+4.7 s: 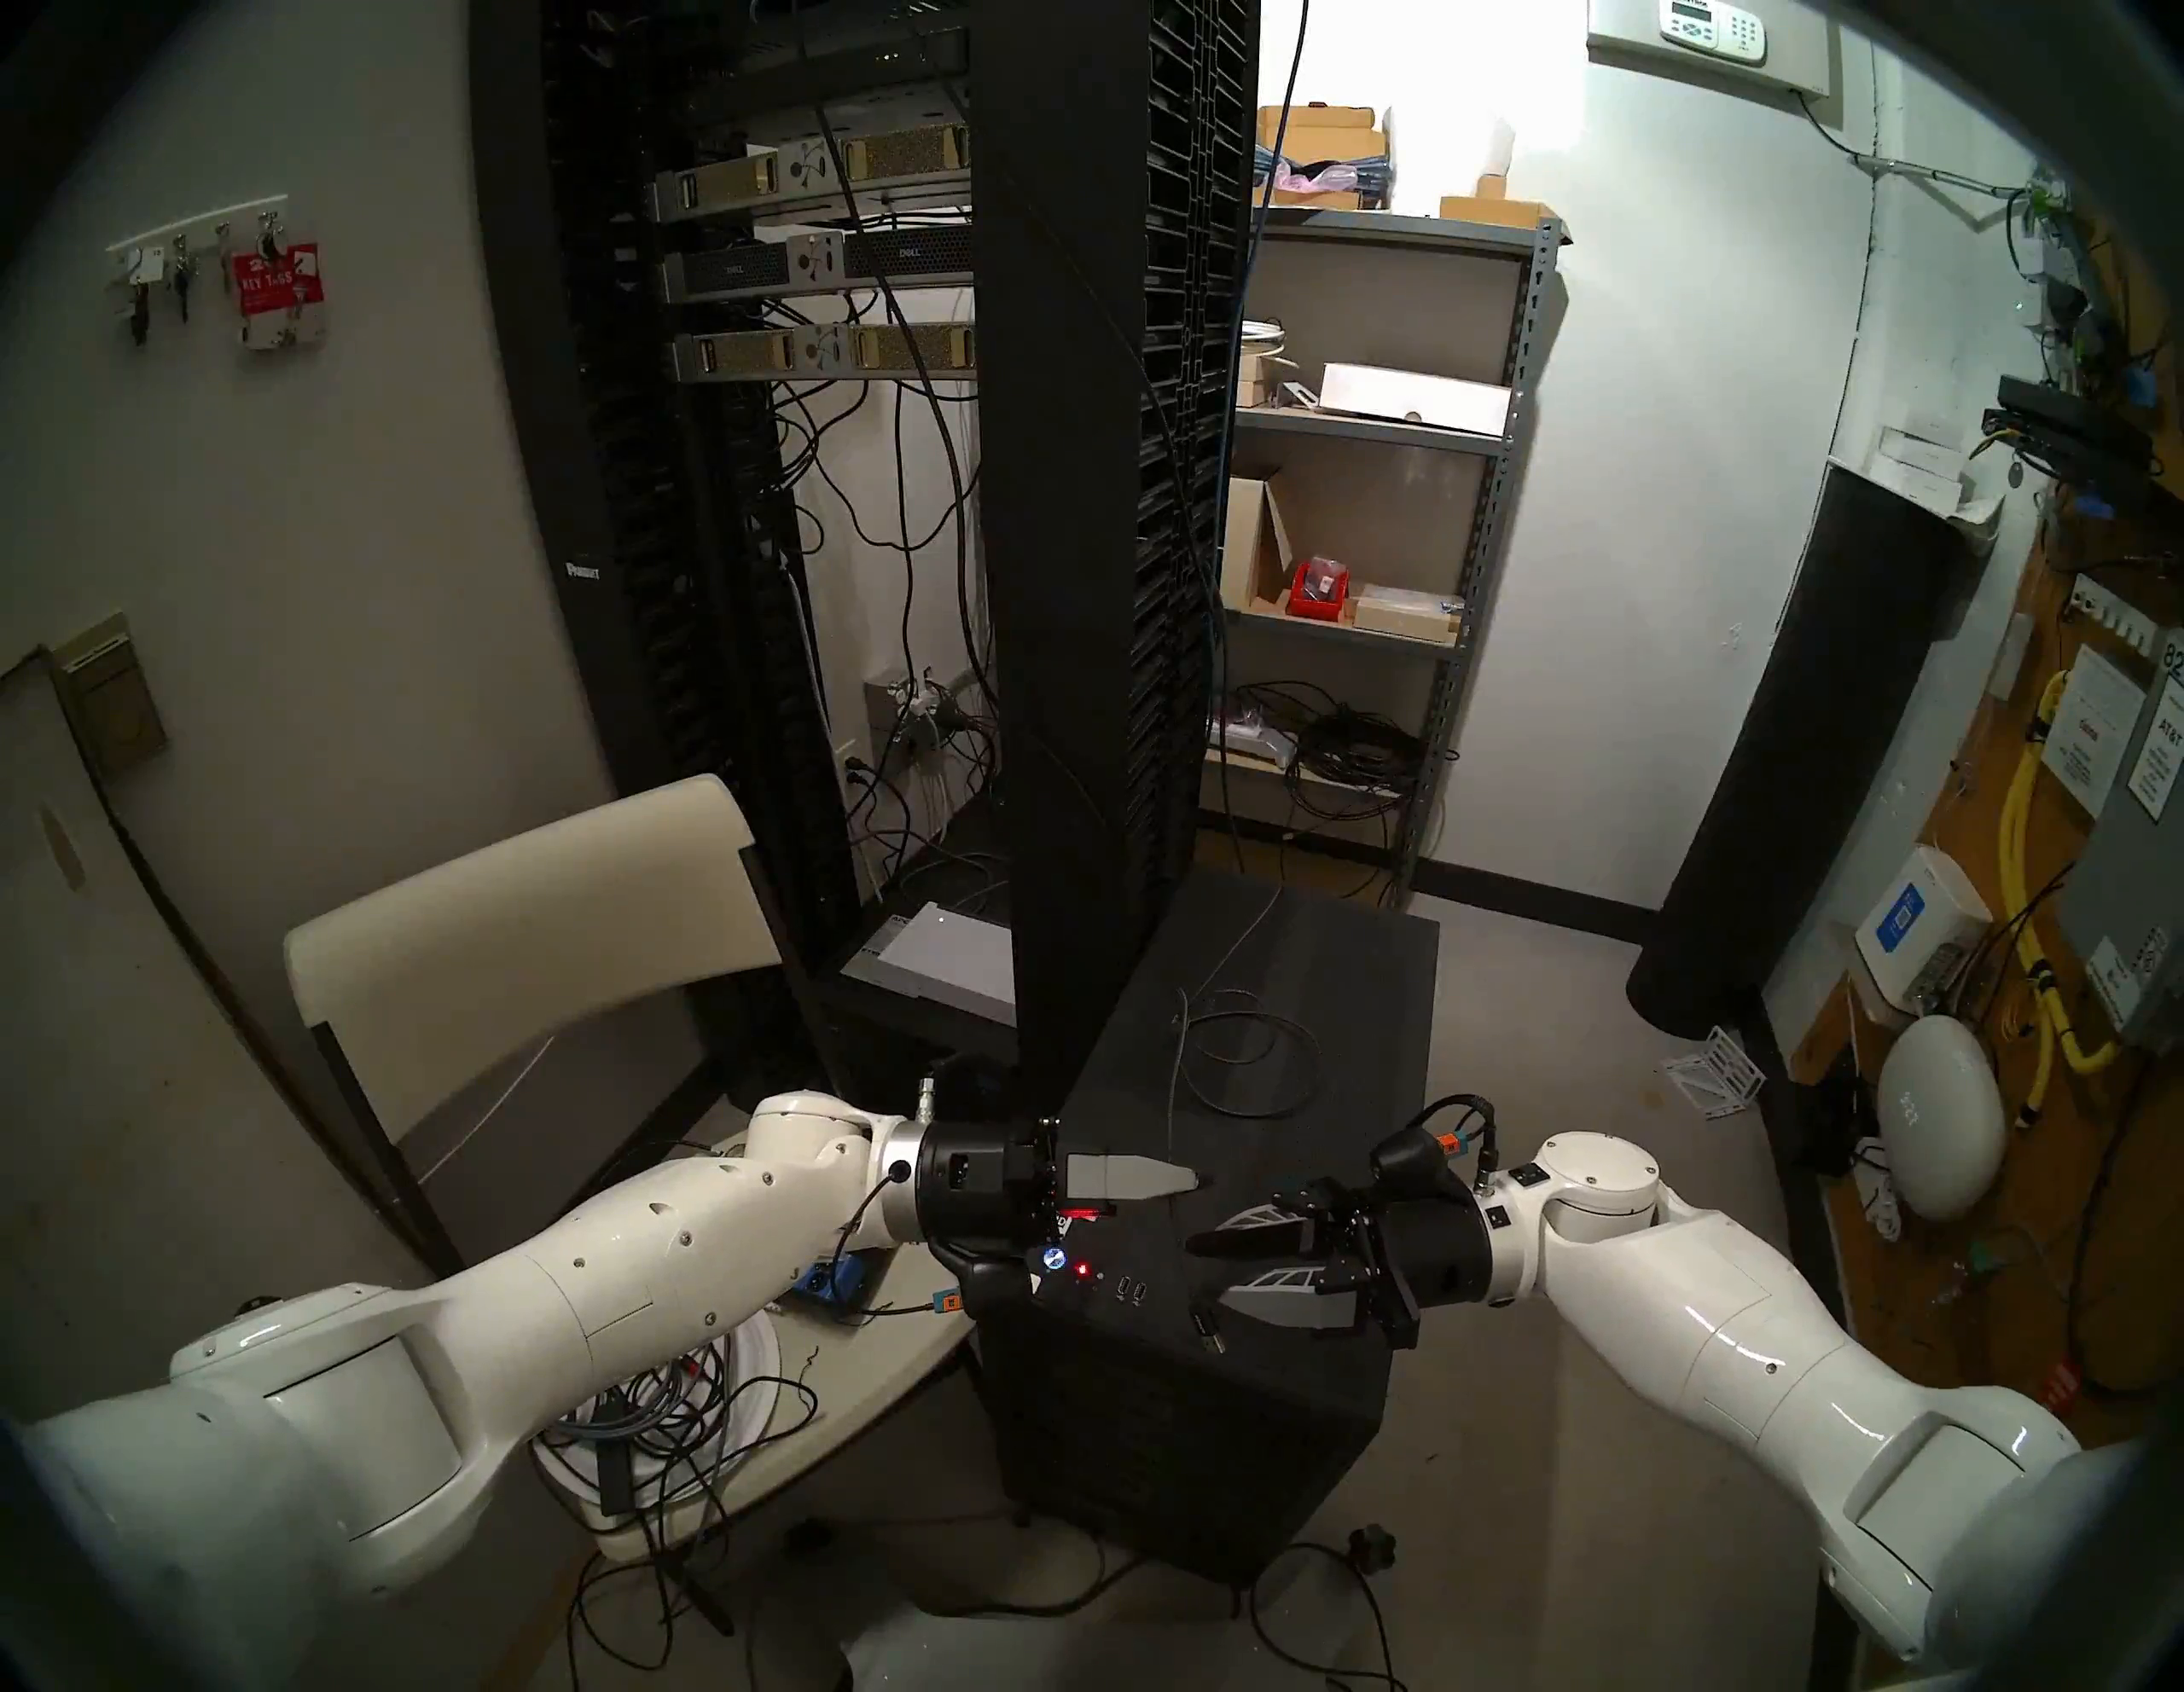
robot's left gripper: [1201, 1177]/[1201, 1177] [1207, 1183]/[1207, 1184] [1212, 1178]/[1212, 1179] [1216, 1175]/[1216, 1176] [1204, 1167]/[1204, 1196] [1151, 1203]/[1157, 1271] [1151, 1190]/[1190, 1283] [1109, 1152]/[1185, 1250] [1094, 1189]/[1177, 1285] [1087, 1137]/[1182, 1237] [1045, 1129]/[1124, 1228]
robot's right gripper: [1195, 1242]/[1210, 1288] [1181, 1238]/[1201, 1284] [1176, 1265]/[1192, 1299] [1177, 1275]/[1188, 1298] [1188, 1250]/[1189, 1253] [1199, 1202]/[1200, 1205] [1181, 1196]/[1182, 1200] [1156, 1199]/[1156, 1202] [1142, 1185]/[1142, 1189] [1127, 1182]/[1127, 1186] [1135, 1159]/[1135, 1163]

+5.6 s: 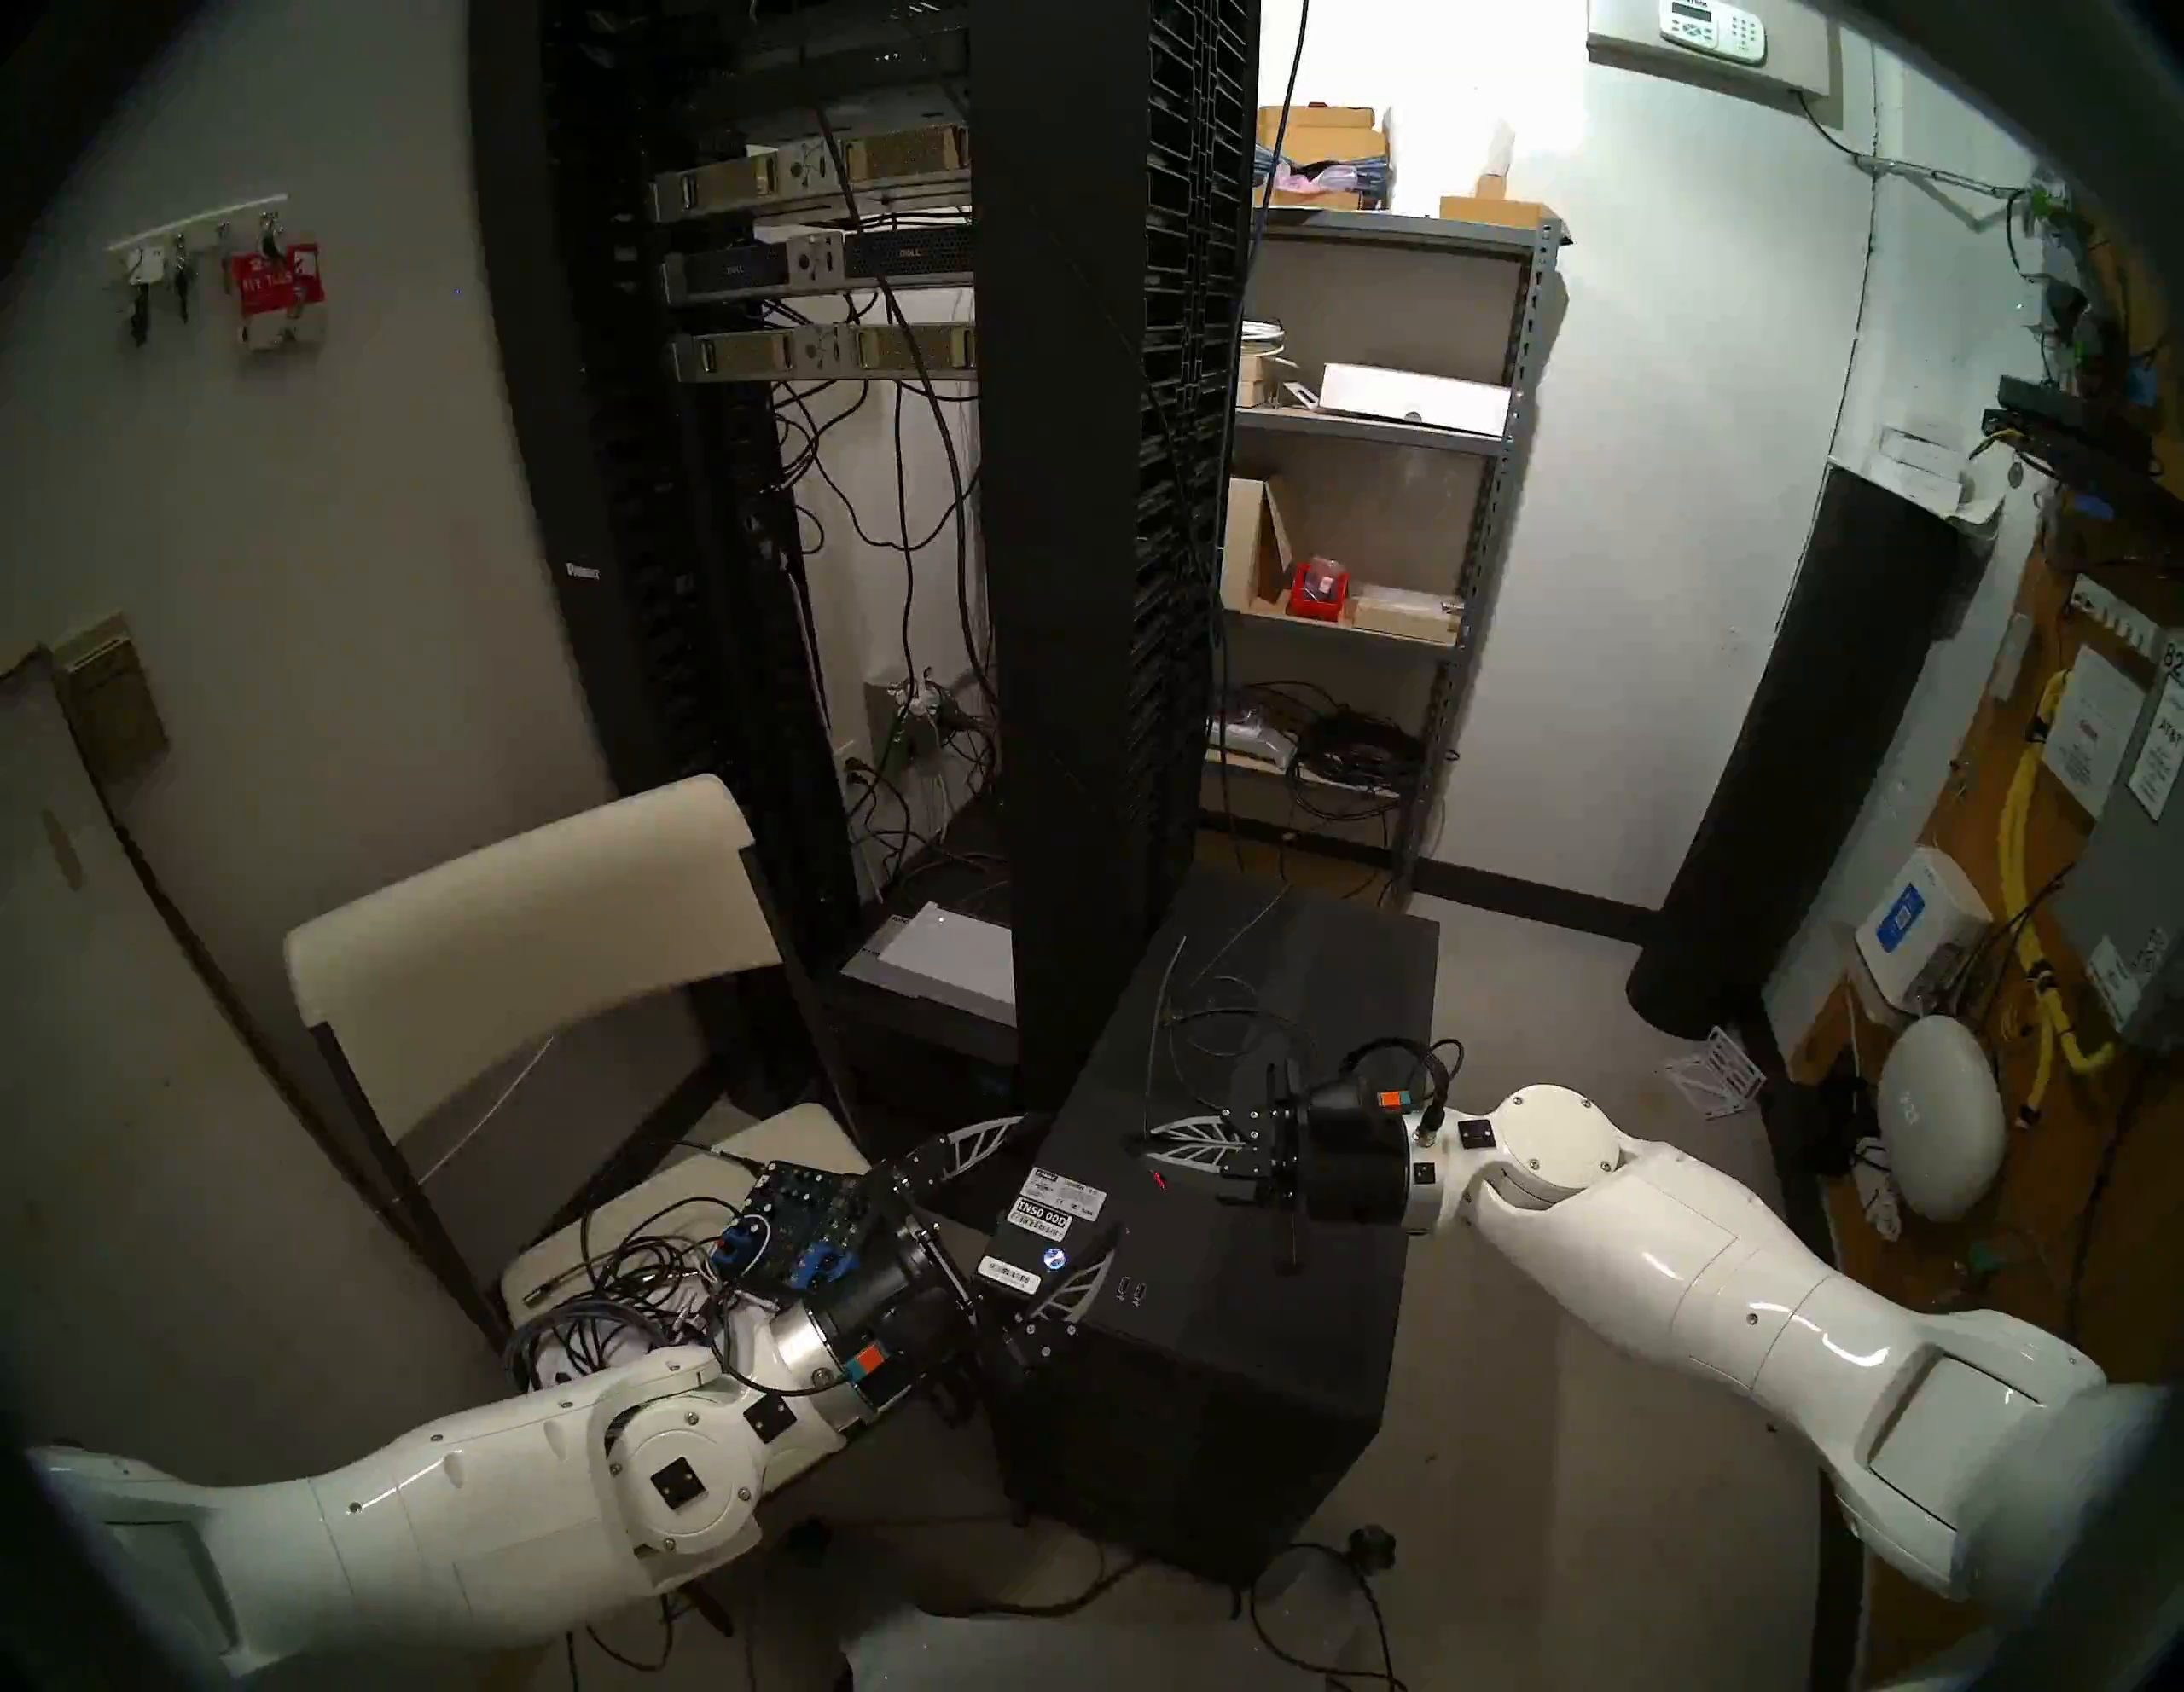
robot's left gripper: [1044, 1118]/[1115, 1220] [1050, 1129]/[1120, 1226] [1048, 1173]/[1119, 1236] [1039, 1193]/[1102, 1234] [1019, 1174]/[1105, 1230] [1034, 1154]/[1128, 1199] [1033, 1135]/[1130, 1173] [1047, 1149]/[1145, 1184] [1022, 1139]/[1119, 1167] [1037, 1135]/[1136, 1162] [1040, 1144]/[1134, 1169]
robot's right gripper: [1132, 1142]/[1132, 1145] [1107, 1144]/[1106, 1148] [1099, 1142]/[1098, 1145] [1108, 1138]/[1107, 1142] [1110, 1129]/[1109, 1133] [1100, 1124]/[1099, 1128] stops

